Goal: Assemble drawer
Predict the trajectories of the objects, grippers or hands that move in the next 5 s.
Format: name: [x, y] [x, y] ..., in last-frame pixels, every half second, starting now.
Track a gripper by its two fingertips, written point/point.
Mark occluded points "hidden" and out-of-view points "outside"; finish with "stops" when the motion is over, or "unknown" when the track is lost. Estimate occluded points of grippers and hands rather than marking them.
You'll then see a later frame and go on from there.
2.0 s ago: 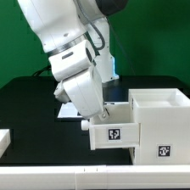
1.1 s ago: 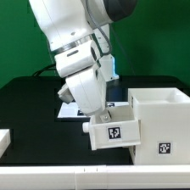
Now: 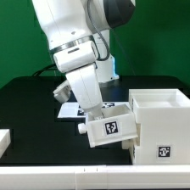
small white drawer with knob: [110, 125] [114, 124] [115, 124] [101, 130] [86, 141] [86, 148] stops
gripper: [100, 122]/[99, 122] [105, 122]/[105, 121] [114, 124]/[114, 123] [102, 128]/[103, 128] [84, 135]/[84, 135] [80, 138]/[87, 132] [83, 139]/[91, 131] [82, 139]/[90, 131] [88, 132]/[97, 124] [102, 128]/[102, 124] [98, 130]/[99, 124]

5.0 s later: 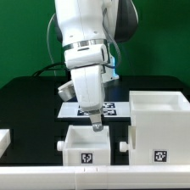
small white drawer with knob: [86, 148] [86, 148] [86, 148] [86, 148] [85, 148] [85, 148] [90, 140] [99, 127] [112, 124] [114, 126] [118, 129]
white drawer cabinet: [160, 131] [160, 131] [160, 131] [160, 131] [160, 131] [160, 131] [160, 131] [160, 131] [164, 131] stops
gripper: [98, 130]/[99, 124] [100, 130]/[101, 125] [87, 137]/[88, 124] [80, 142]/[81, 127] [75, 144]/[76, 131] [76, 138]/[76, 136] [81, 130]/[81, 129] [85, 116]/[85, 116] [102, 115]/[102, 115] [103, 116]/[103, 115] [107, 119]/[107, 118]

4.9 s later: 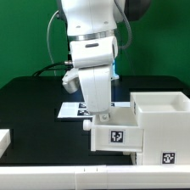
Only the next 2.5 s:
small white drawer with knob: [116, 129] [128, 128] [135, 129] [135, 130] [139, 130] [148, 129]
gripper: [104, 119]/[104, 118] [115, 118]/[115, 118] [120, 119]/[120, 118] [114, 108]/[111, 98] [90, 121]/[89, 107] [109, 124]/[108, 110]

